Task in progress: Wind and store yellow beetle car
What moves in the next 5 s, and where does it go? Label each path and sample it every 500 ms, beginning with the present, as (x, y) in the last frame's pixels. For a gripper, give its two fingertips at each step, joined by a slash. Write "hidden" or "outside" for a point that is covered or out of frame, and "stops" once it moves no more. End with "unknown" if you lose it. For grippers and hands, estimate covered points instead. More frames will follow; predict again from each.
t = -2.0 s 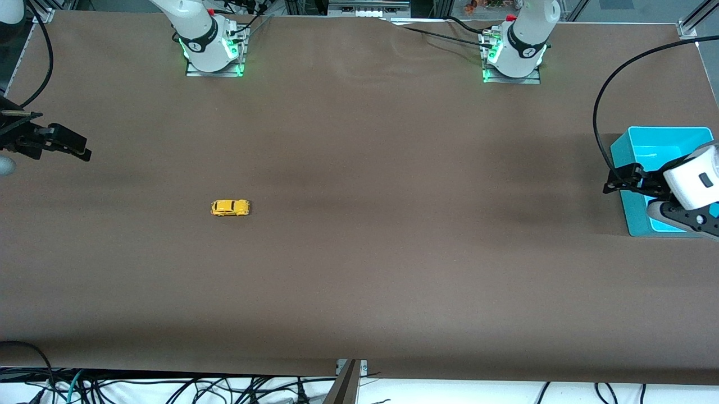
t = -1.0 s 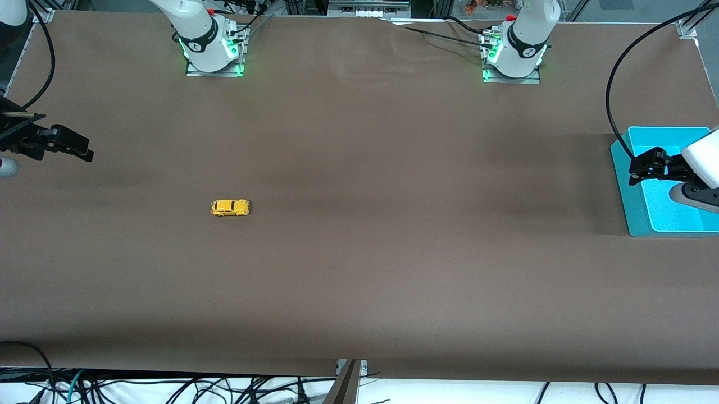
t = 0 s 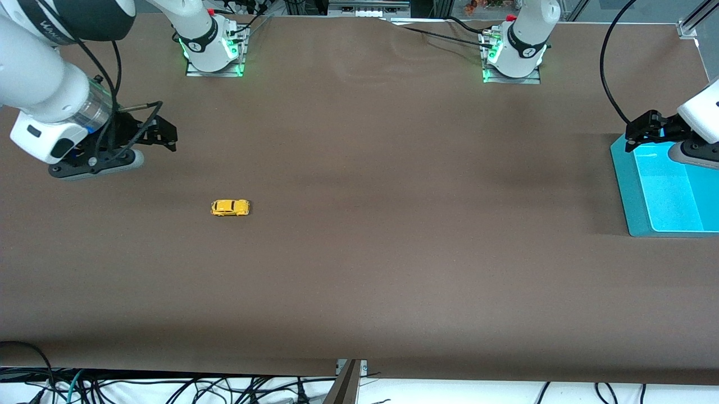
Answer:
yellow beetle toy car: (230, 208) (230, 208) (230, 208) (230, 208) (230, 208) (230, 208) (230, 208) (230, 208) (220, 208) (173, 211) (160, 209)
robot's left gripper: (630, 148)/(680, 157) (637, 146)/(688, 155) (654, 133)/(707, 140) (634, 137)/(683, 144) (629, 138)/(678, 147) (633, 139)/(682, 146) (634, 141)/(682, 148) (629, 144)/(675, 152) (626, 144)/(671, 152) (632, 145)/(677, 153) (630, 149)/(675, 156)
robot's right gripper: (127, 156)/(171, 148) (164, 163)/(200, 140) (189, 195)/(209, 162) (212, 213)/(223, 181) (224, 214)/(230, 185) (222, 217)/(224, 190) (222, 219)/(224, 194) (224, 214)/(225, 202) (221, 214)/(222, 203) (164, 217)/(165, 205) (147, 215)/(148, 203)

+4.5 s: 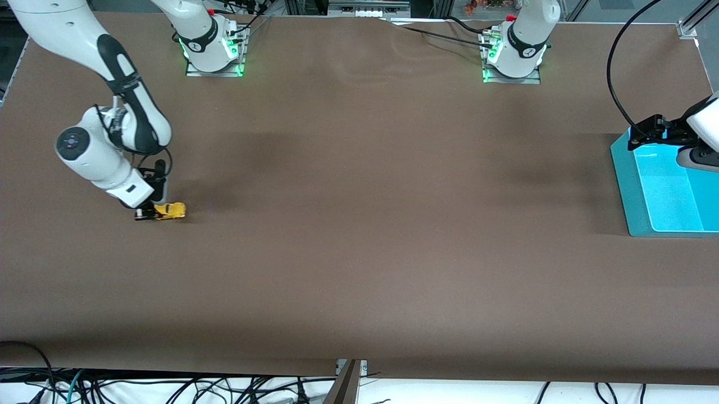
yellow beetle toy car: (167, 211) (159, 209) (197, 206) (333, 198) (508, 185) (584, 176) (591, 175) stops
robot's left gripper: (631, 146)/(677, 153) (631, 149)/(676, 156) (630, 151)/(674, 158) (629, 152)/(673, 159) (626, 166)/(671, 174) (620, 159)/(663, 170) (601, 162)/(640, 178) (587, 155)/(613, 180) (588, 151)/(600, 180) (600, 156)/(608, 183) (590, 166)/(597, 191)
robot's right gripper: (159, 216)/(160, 205) (147, 215)/(149, 203) (153, 221)/(154, 198) (148, 226)/(150, 199) (149, 231)/(157, 202) (158, 233)/(173, 204) (148, 227)/(175, 200) (167, 209)/(202, 192) (116, 188)/(158, 174) (52, 177)/(100, 167) (25, 162)/(77, 156)

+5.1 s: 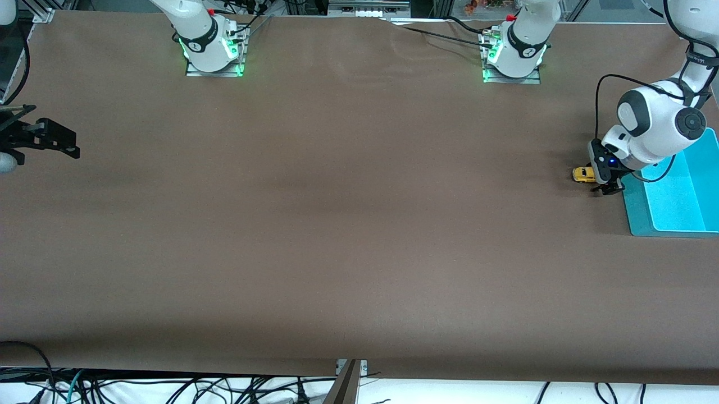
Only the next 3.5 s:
yellow beetle toy car: (591, 175) (619, 167) (649, 158) (677, 166) (667, 179) hidden hidden hidden
robot's left gripper: (590, 167)/(597, 190) (593, 174)/(596, 187) (653, 150)/(655, 166) (688, 160)/(691, 174) (666, 172)/(670, 188) (705, 155)/(717, 187) (674, 160)/(701, 192) (606, 165)/(649, 183)
robot's right gripper: (25, 160)/(76, 154) (34, 145)/(83, 141) (48, 134)/(94, 132) (62, 139)/(106, 137) (63, 142)/(107, 140) stops

